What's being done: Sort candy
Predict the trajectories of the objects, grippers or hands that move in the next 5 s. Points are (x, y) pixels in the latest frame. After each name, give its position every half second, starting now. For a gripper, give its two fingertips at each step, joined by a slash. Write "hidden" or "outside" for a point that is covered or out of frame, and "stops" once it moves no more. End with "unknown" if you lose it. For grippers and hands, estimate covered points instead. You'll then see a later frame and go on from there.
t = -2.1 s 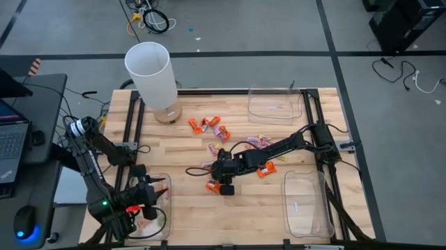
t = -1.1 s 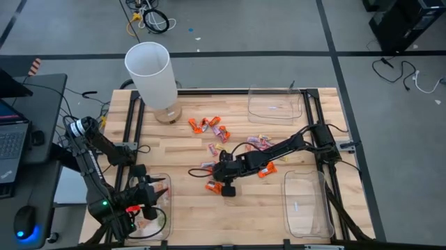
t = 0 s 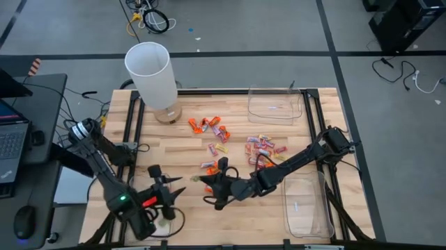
green wrapped candy: (195, 178) (196, 175) (196, 173) (197, 174) (198, 174) (199, 176) (192, 185) (185, 193) (181, 199) hidden (152, 202)
robot's left gripper: (182, 177)/(185, 187) (188, 171)/(192, 180) (193, 169)/(196, 178) (195, 172)/(198, 182) (196, 174)/(199, 182) (197, 178)/(197, 180) (196, 179)/(196, 179) (191, 189)/(191, 189) (161, 204)/(161, 204) (143, 210)/(143, 210) (141, 217)/(141, 217)
robot's right gripper: (200, 178)/(200, 178) (202, 173)/(202, 173) (202, 173)/(202, 173) (202, 173)/(202, 173) (202, 173)/(202, 173) (203, 173)/(203, 173) (209, 173)/(210, 170) (212, 168)/(213, 165) (212, 162)/(213, 158) (214, 157)/(215, 153) (212, 155)/(214, 151)

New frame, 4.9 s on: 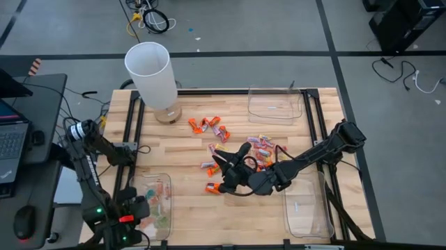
robot's left gripper: (143, 217)/(143, 217) (140, 217)/(140, 217) (140, 214)/(141, 217) (140, 215)/(141, 221) (154, 196)/(155, 202) (163, 178)/(164, 184) (164, 176)/(166, 181) (165, 175)/(166, 181) stops
robot's right gripper: (213, 155)/(215, 151) (212, 153)/(214, 149) (212, 152)/(214, 148) (213, 152)/(215, 148) (225, 148)/(226, 144) (239, 140)/(241, 138) (246, 144)/(249, 141) (245, 147)/(248, 144) stops

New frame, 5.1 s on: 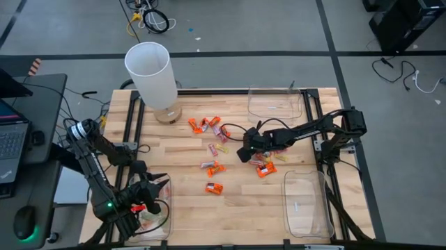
orange candy in clear wrapper: hidden hidden (223, 181) (222, 189) (220, 201) (220, 201) (220, 200) (214, 206) (208, 209) (205, 208) (204, 207)
robot's left gripper: (167, 173)/(169, 179) (167, 174)/(169, 179) (173, 183)/(175, 189) (198, 189)/(198, 195) (211, 191)/(210, 197) (215, 194)/(214, 199) (215, 198)/(215, 198) (210, 202)/(210, 203) (199, 205)/(199, 205) stops
robot's right gripper: (244, 148)/(248, 146) (246, 148)/(246, 148) (224, 161)/(224, 161) (216, 192)/(216, 192) (216, 198)/(216, 198) (216, 198)/(216, 198) (216, 196)/(215, 196) (217, 195)/(215, 192) (217, 194)/(215, 191) (215, 191)/(213, 187) (213, 187)/(211, 184)

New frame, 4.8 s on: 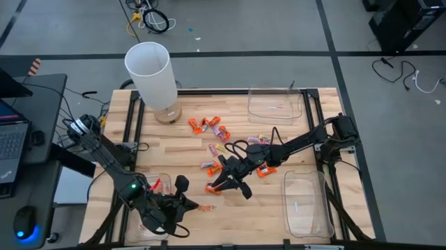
orange candy in clear wrapper: (205, 208) (203, 206) (197, 202) (190, 197) (167, 192) (153, 189) (148, 194) hidden hidden hidden hidden
robot's left gripper: (199, 205)/(199, 206) (198, 204)/(198, 204) (195, 199)/(195, 199) (183, 195)/(183, 195) (161, 201)/(161, 201) (150, 182)/(150, 182) (141, 195)/(141, 195) (137, 199)/(137, 199) stops
robot's right gripper: (214, 190)/(212, 187) (208, 178)/(207, 175) (206, 168)/(205, 165) (207, 172)/(206, 168) (210, 170)/(209, 167) (220, 158)/(219, 154) (226, 159)/(225, 155) stops

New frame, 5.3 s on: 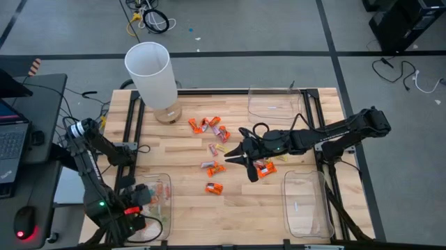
robot's left gripper: (143, 200)/(143, 201) (165, 199)/(165, 200) (183, 184)/(183, 185) (203, 189)/(202, 191) (213, 192)/(213, 193) (217, 201)/(217, 202) stops
robot's right gripper: (225, 161)/(225, 157) (226, 167)/(226, 163) (229, 164)/(229, 160) (233, 158)/(233, 154) (243, 143)/(245, 141) (257, 150)/(259, 148) (260, 158)/(261, 155) (260, 161)/(261, 157) (261, 160)/(262, 156) (263, 160)/(263, 159) (259, 160)/(259, 160)

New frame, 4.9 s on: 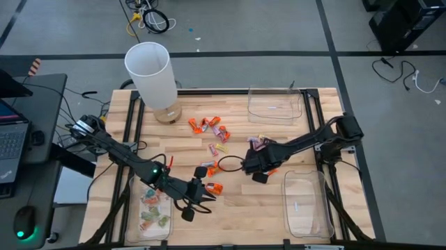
red wrapped candy: hidden (232, 174) (230, 176) (228, 175) (226, 173) (222, 178) (201, 196) (174, 213) (160, 218) (151, 213) (151, 211)
robot's left gripper: (216, 198)/(215, 200) (217, 189)/(217, 190) (217, 175)/(217, 181) (223, 172)/(223, 181) (223, 169)/(224, 175) (222, 174)/(222, 174) (202, 202)/(202, 202) (171, 209)/(171, 209) (159, 217)/(159, 217) (150, 210)/(150, 210) (151, 208)/(151, 211)
robot's right gripper: (261, 161)/(261, 161) (242, 170)/(242, 170) (233, 178)/(233, 178) (231, 174)/(231, 174) (230, 174)/(230, 174) (231, 173)/(231, 171) (237, 168)/(238, 165) (235, 166)/(236, 162) (231, 168)/(232, 164) stops

